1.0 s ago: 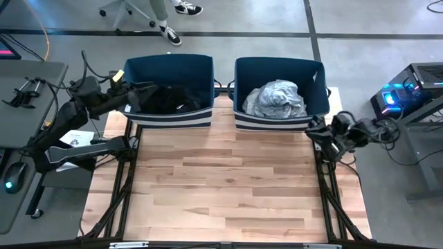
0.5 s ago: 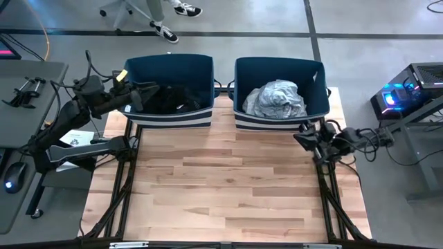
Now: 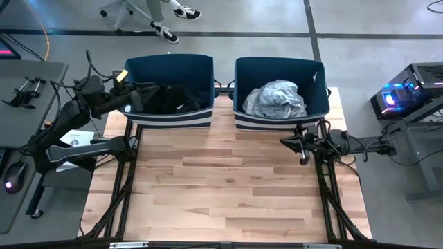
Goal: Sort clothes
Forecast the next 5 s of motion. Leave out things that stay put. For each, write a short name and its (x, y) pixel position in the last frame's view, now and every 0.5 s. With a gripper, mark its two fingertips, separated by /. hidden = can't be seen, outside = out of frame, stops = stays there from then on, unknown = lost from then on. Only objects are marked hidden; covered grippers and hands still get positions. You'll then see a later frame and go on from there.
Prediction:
robot's left gripper: (157, 83)/(160, 86) (157, 87)/(161, 90) (157, 87)/(160, 93) (171, 94)/(174, 100) (182, 113)/(181, 117) (166, 118)/(163, 128) (166, 128)/(164, 138) (166, 139)/(164, 149) (161, 149)/(156, 159) (156, 141)/(150, 150) (173, 144)/(171, 153)

